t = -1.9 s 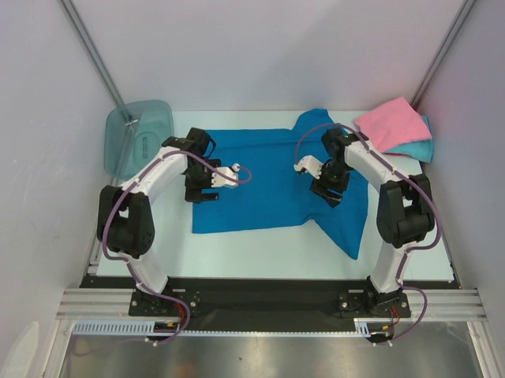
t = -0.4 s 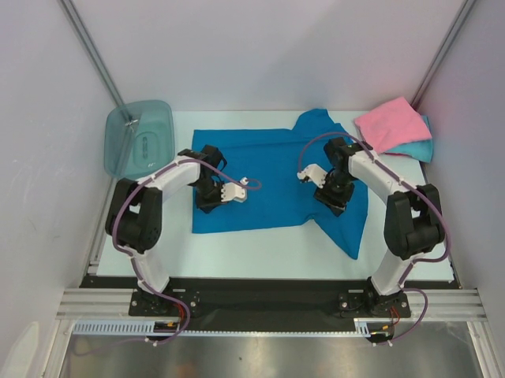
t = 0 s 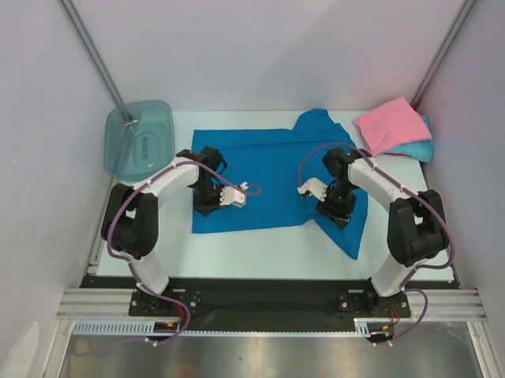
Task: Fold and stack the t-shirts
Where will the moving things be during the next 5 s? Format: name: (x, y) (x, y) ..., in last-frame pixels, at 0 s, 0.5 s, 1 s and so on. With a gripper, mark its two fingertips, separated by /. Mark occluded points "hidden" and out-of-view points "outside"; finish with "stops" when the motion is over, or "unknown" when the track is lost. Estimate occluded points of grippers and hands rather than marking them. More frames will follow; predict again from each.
robot's left gripper: (207, 215)/(207, 216) (201, 224)/(195, 247) (201, 224)/(199, 240) (200, 229)/(199, 230) (198, 228)/(198, 228) (195, 215)/(195, 215) (194, 209)/(194, 209) (194, 206)/(194, 206) (194, 209)/(194, 209) (191, 221)/(191, 221) (187, 229)/(187, 229)
robot's right gripper: (340, 229)/(343, 218) (344, 233)/(347, 223) (345, 232)/(348, 222) (348, 227)/(351, 219) (352, 233)/(354, 223) (349, 254)/(351, 243) (347, 262)/(348, 251) (348, 253)/(348, 253) (352, 235)/(352, 235) (356, 242)/(356, 242) (357, 249)/(357, 249)

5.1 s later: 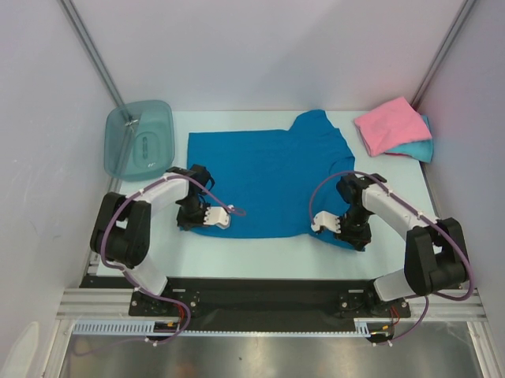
blue t-shirt: (278, 182) (278, 179) (277, 174) (276, 171) stops
robot's left gripper: (187, 230)/(187, 230) (186, 225)/(186, 225) (187, 208)/(187, 208) (187, 199)/(187, 199) (186, 204)/(186, 204) (187, 203)/(186, 209) (185, 189)/(185, 199) (185, 186)/(184, 197) (185, 188)/(185, 188) stops
robot's right gripper: (357, 250)/(357, 250) (363, 238)/(363, 238) (363, 206)/(363, 206) (361, 192)/(361, 192) (359, 195)/(359, 195) (356, 197)/(356, 197) (355, 200)/(355, 200) (353, 198)/(353, 198) (352, 198)/(352, 198) (352, 195)/(352, 195) (354, 184)/(354, 184)

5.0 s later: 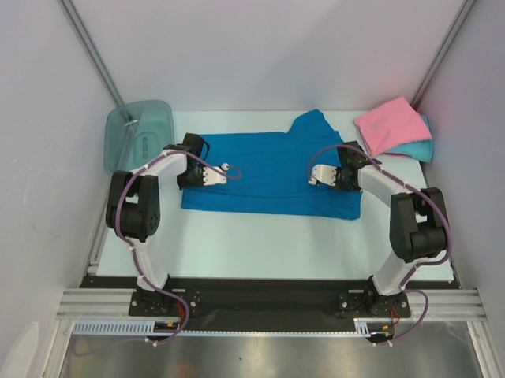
robot's left gripper: (184, 186)/(184, 186) (183, 181)/(183, 181) (182, 181)/(182, 181) (182, 180)/(182, 180) (181, 175)/(181, 175) (181, 172)/(181, 172) (181, 172)/(181, 172) (181, 173)/(181, 173) (180, 173)/(180, 173) (180, 174)/(180, 174) (174, 156)/(180, 179)
robot's right gripper: (354, 184)/(354, 184) (357, 179)/(357, 179) (357, 174)/(357, 174) (357, 172)/(357, 172) (357, 172)/(357, 172) (358, 171)/(358, 171) (359, 170)/(359, 170) (358, 167)/(358, 167) (354, 161)/(354, 161) (352, 162)/(352, 162) (351, 164)/(353, 157)

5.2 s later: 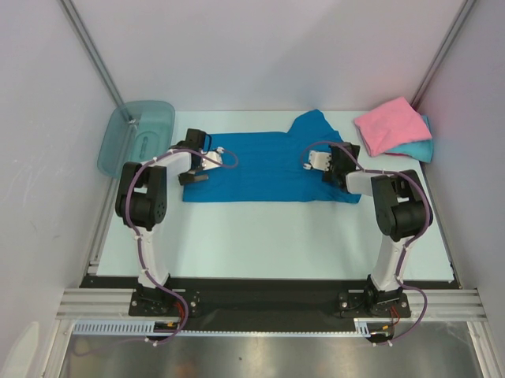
blue t-shirt: (275, 164) (275, 164) (275, 164) (275, 164) (275, 164) (275, 164) (274, 164) (274, 164) (273, 165) (272, 168) (269, 175)
robot's left gripper: (175, 156)/(181, 179) (171, 136)/(182, 158) (190, 171)/(192, 196) (194, 176)/(195, 200) (193, 178)/(194, 203) (194, 185)/(194, 209) (195, 194)/(195, 198) (193, 196)/(193, 197) (191, 200)/(191, 200) (189, 205)/(189, 205) (185, 216)/(185, 216)
robot's right gripper: (348, 170)/(353, 148) (342, 155)/(356, 134) (349, 218)/(352, 196) (347, 208)/(351, 187) (348, 203)/(351, 182) (351, 198)/(354, 178) (353, 195)/(357, 176) (356, 187)/(357, 184) (360, 191)/(360, 188) (360, 195)/(360, 194) (360, 202)/(360, 202)

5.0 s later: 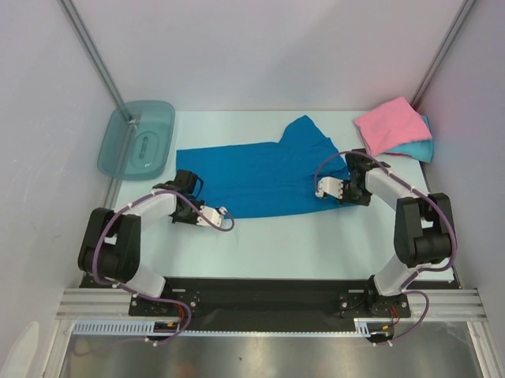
robot's left gripper: (185, 217)/(185, 217) (183, 206)/(178, 230) (178, 155)/(183, 180) (185, 165)/(189, 190) (186, 175)/(190, 200) (187, 177)/(191, 201) (188, 177)/(192, 201) (190, 177)/(194, 201) (190, 178)/(194, 202) (190, 177)/(194, 201) (184, 177)/(190, 201)
robot's right gripper: (359, 203)/(359, 202) (357, 216)/(357, 194) (343, 168)/(350, 152) (330, 178)/(334, 160) (337, 181)/(341, 162) (338, 171)/(338, 171) (333, 163)/(333, 163) (328, 152)/(328, 152) (328, 155)/(331, 140) (311, 148)/(316, 136) (288, 178)/(291, 170)

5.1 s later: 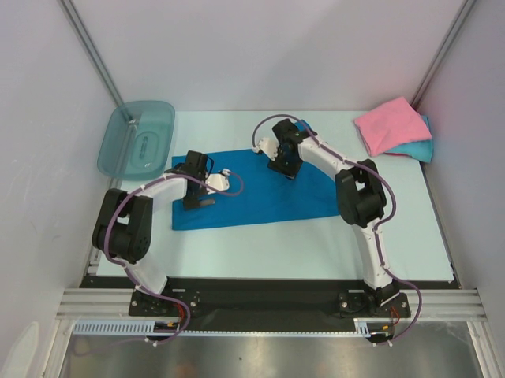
robot's left gripper: (183, 179)/(189, 203) (184, 177)/(190, 201) (184, 176)/(191, 200) (185, 175)/(191, 199) (185, 174)/(191, 197) (185, 174)/(191, 198) (186, 171)/(192, 195) (189, 171)/(195, 195) (190, 170)/(195, 194) (191, 182)/(192, 206) (188, 182)/(187, 206)
robot's right gripper: (289, 179)/(293, 170) (299, 180)/(300, 177) (304, 175)/(304, 175) (313, 180)/(317, 173) (298, 173)/(303, 168) (300, 173)/(306, 169) (307, 175)/(307, 175) (321, 183)/(321, 183) (318, 191)/(328, 182) (318, 152)/(328, 140) (316, 144)/(326, 133)

